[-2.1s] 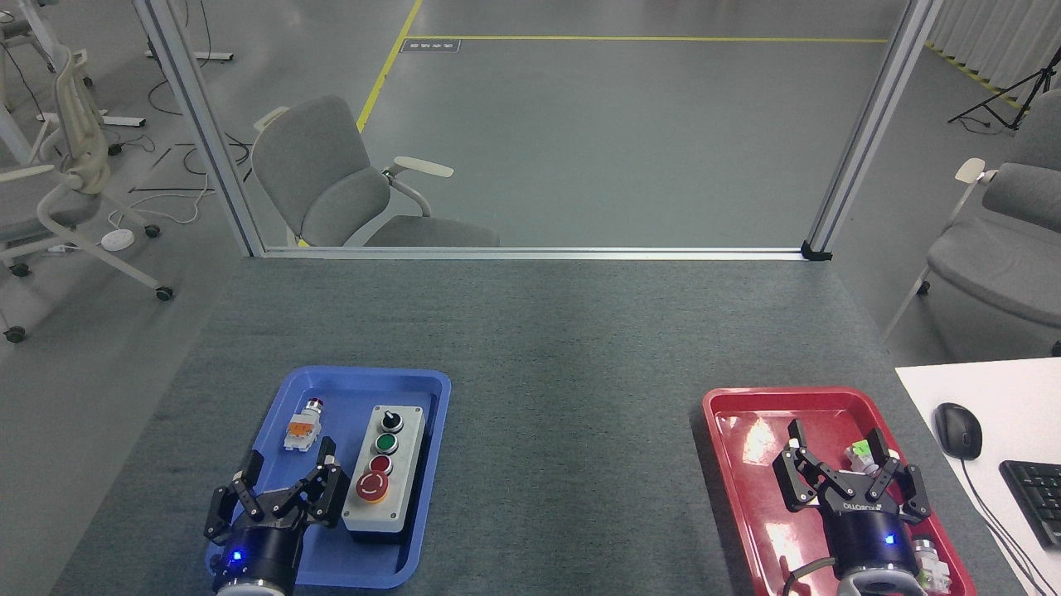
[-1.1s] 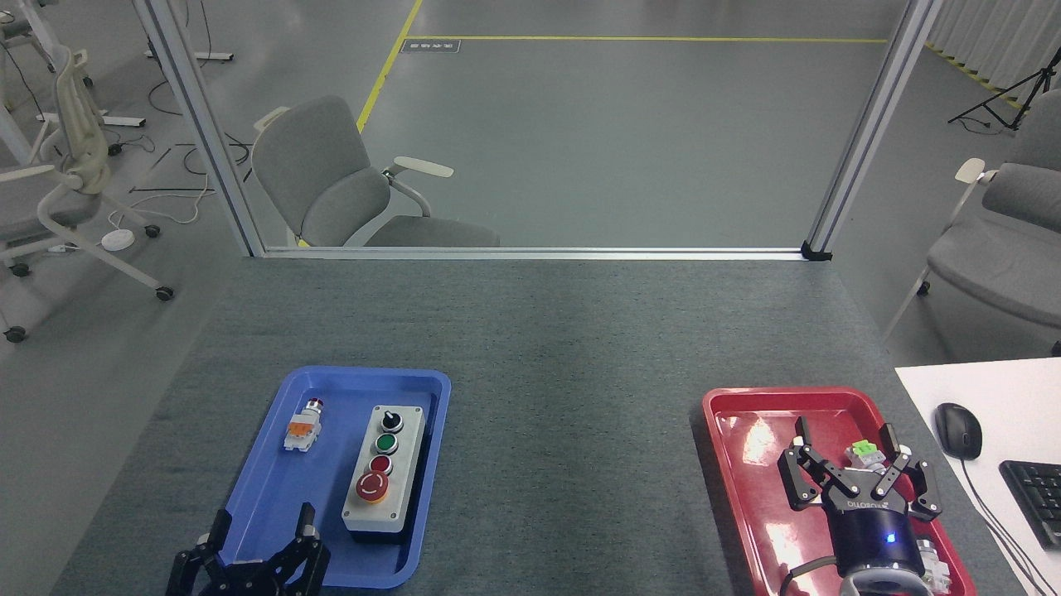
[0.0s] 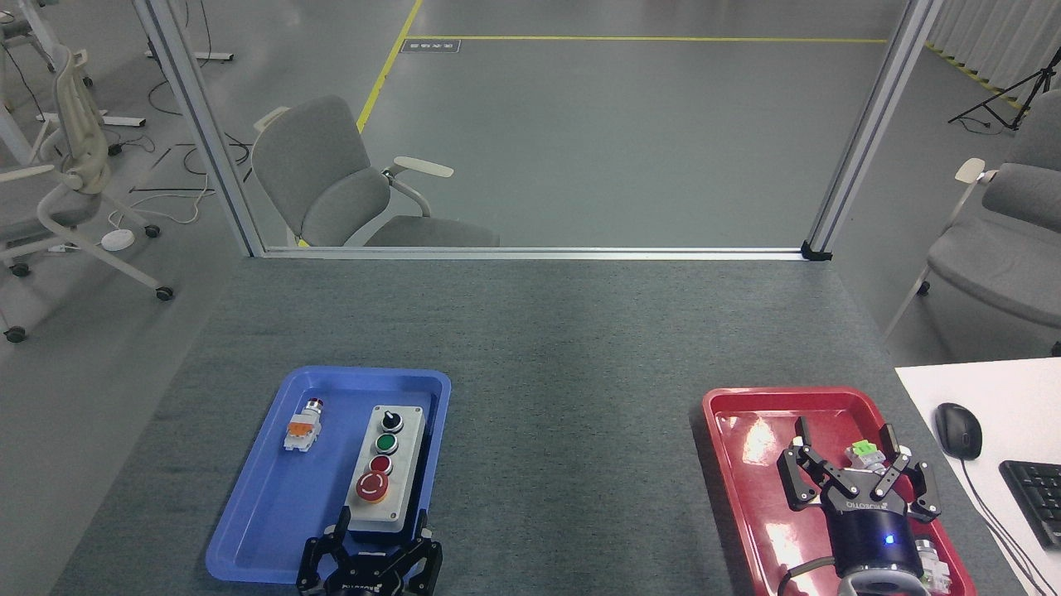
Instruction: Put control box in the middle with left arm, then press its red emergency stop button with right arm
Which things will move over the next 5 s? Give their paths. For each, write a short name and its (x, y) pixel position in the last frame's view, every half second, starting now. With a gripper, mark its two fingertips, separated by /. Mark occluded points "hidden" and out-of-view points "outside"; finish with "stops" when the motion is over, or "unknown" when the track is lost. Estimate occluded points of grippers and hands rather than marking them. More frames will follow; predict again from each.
grey control box with buttons: (385, 472) (385, 472) (385, 472) (385, 472) (385, 472) (389, 461) (376, 419) (459, 419) (569, 431) (585, 452) (591, 460)
robot's left gripper: (345, 508)/(415, 509) (349, 497)/(417, 498) (339, 500)/(408, 500) (341, 499)/(408, 500) (348, 490)/(414, 491) (376, 478)/(393, 479) (365, 430)/(365, 430) (455, 429)/(455, 429) (563, 445)/(563, 445) (574, 464)/(574, 464) (562, 461)/(591, 477)
robot's right gripper: (879, 427)/(802, 421) (878, 425)/(801, 420) (870, 429)/(794, 424) (850, 437)/(777, 434) (822, 437)/(752, 438) (809, 438)/(740, 440) (799, 437)/(730, 440) stops

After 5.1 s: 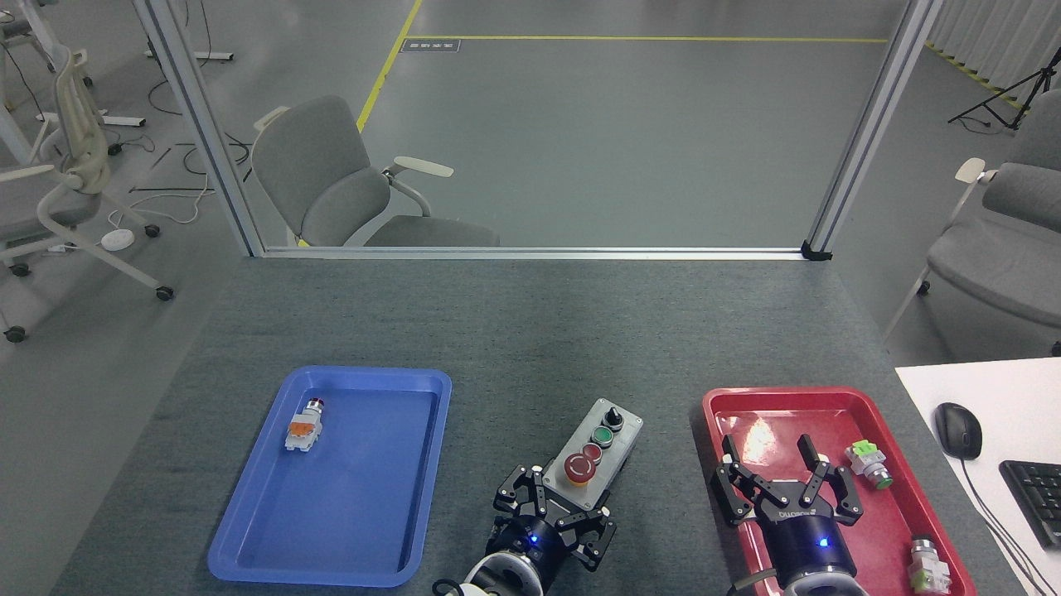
robot's left gripper: (564, 462)/(595, 479) (558, 460)/(611, 491) (552, 461)/(609, 493) (485, 486)/(544, 518) (311, 435)/(377, 449) (288, 426)/(354, 418) (303, 431)/(371, 429) (298, 434)/(366, 430) (297, 432)/(364, 428) (295, 428)/(363, 424) (293, 417)/(361, 412)
robot's right gripper: (797, 438)/(728, 440) (796, 438)/(728, 440) (795, 438)/(727, 440) (787, 438)/(726, 440) (738, 434)/(735, 434) (656, 441)/(656, 441) (580, 452)/(580, 452) (567, 471)/(567, 471) (565, 466)/(564, 466) (696, 439)/(632, 447) (800, 453)/(731, 451)

